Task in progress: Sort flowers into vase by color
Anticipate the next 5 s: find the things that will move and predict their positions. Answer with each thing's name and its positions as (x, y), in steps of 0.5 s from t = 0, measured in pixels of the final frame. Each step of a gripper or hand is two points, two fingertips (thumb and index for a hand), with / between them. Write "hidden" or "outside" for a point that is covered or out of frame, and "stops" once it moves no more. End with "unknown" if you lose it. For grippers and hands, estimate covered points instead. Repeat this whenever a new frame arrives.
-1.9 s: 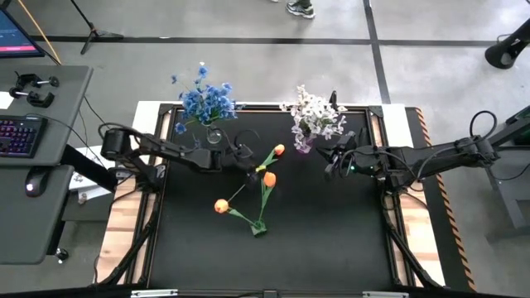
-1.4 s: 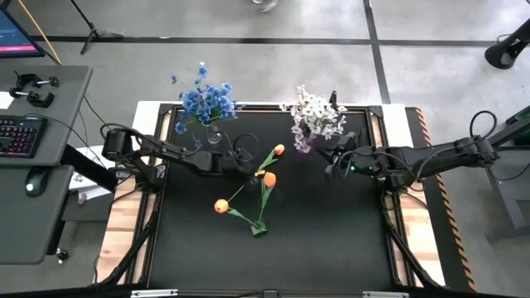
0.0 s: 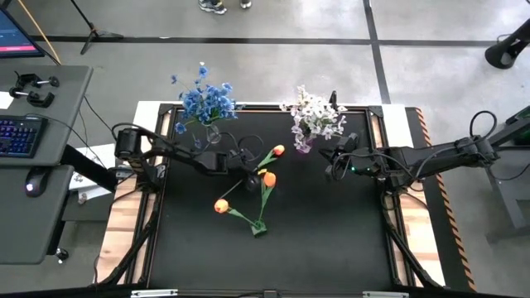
orange tulip: (258, 168) (250, 147) (248, 149) (247, 152) (249, 162) (270, 179) (276, 185) (277, 187) (282, 197) (282, 201) (276, 199)
left gripper: (248, 173)/(251, 175) (238, 155)/(239, 157) (243, 159)/(243, 162) (248, 164)/(248, 166) (250, 173)/(250, 175) (267, 187)/(267, 190) (272, 194)/(272, 196) (273, 195)/(272, 197) (276, 202)/(275, 204) (277, 206)/(276, 209) (274, 202)/(274, 213)
right gripper: (317, 151)/(318, 149) (317, 151)/(318, 150) (315, 159)/(316, 156) (313, 166)/(313, 163) (311, 176)/(311, 174) (305, 188)/(305, 186) stops

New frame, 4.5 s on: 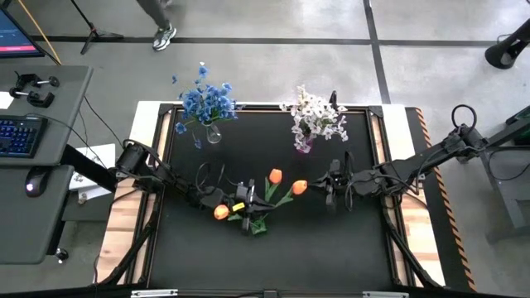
orange tulip: (282, 201) (276, 199) (271, 198) (266, 199) (263, 197) (260, 200) (254, 210) (247, 206) (244, 205) stops
left gripper: (277, 206)/(276, 209) (274, 202)/(274, 213) (270, 198)/(270, 214) (263, 190)/(265, 209) (258, 181)/(262, 199) (257, 182)/(260, 200) (261, 195)/(259, 213) (257, 183)/(256, 202) (247, 162)/(245, 182) (237, 141)/(234, 163) (219, 146)/(219, 152)
right gripper: (304, 186)/(304, 185) (303, 185)/(303, 183) (303, 184)/(303, 182) (303, 184)/(303, 182) (303, 183)/(303, 181) (303, 182)/(303, 179) (303, 183)/(303, 178) (303, 184)/(303, 178) (304, 183)/(304, 178) (304, 183)/(304, 178) (305, 176)/(305, 173)

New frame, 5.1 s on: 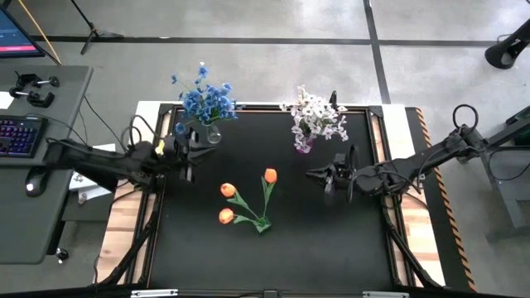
left gripper: (217, 148)/(217, 151) (213, 151)/(213, 152) (216, 153)/(216, 155) (219, 155)/(219, 157) (216, 155)/(216, 157) (203, 149)/(203, 151) (197, 148)/(198, 150) (205, 158)/(206, 160) (209, 162)/(209, 164) stops
right gripper: (305, 175)/(305, 172) (315, 190)/(315, 188) (322, 184)/(322, 182) (329, 178)/(329, 175) (327, 181)/(327, 179) (327, 181)/(327, 179) stops

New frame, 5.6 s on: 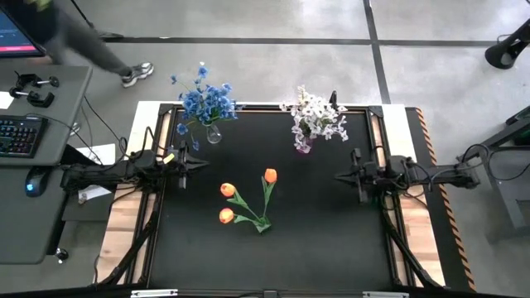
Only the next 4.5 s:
hand on the left: outside outside outside outside (8, 223)/(25, 220) (8, 219)/(33, 206) (18, 187)/(36, 173) (20, 180)/(35, 167) stops
hand on the right: outside (145, 10)/(137, 15) outside outside (449, 50)/(443, 56) (459, 105)/(452, 112) (479, 173)/(479, 181) outside outside outside

